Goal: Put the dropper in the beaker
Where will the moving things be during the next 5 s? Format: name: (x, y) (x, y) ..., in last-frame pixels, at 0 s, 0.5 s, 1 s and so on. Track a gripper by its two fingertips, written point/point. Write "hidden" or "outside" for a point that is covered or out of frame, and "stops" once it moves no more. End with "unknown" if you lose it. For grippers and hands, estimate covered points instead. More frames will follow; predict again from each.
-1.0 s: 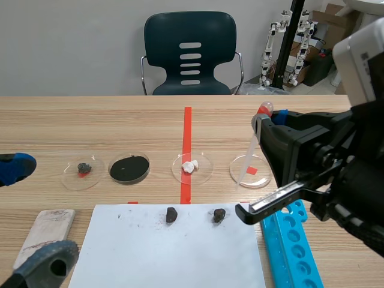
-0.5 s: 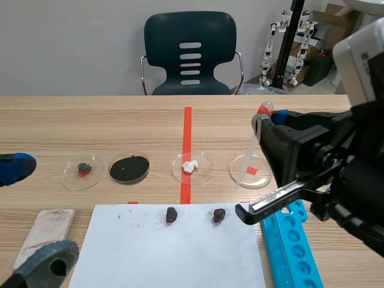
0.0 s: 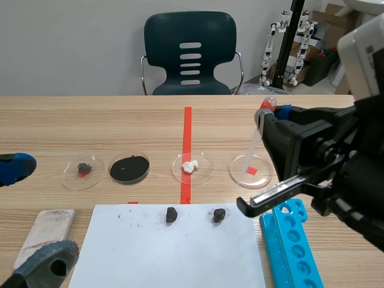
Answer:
clear plastic dropper with red tape: (257, 136) (321, 85) (365, 73) (371, 104) (358, 120) (340, 140) (338, 150) (341, 156) (343, 159) stops
robot's right gripper: (264, 115)/(266, 114) (330, 53)/(331, 53) outside outside (377, 92)/(378, 92) (346, 124)/(347, 124) (324, 125)/(367, 122) (318, 125)/(372, 122) stops

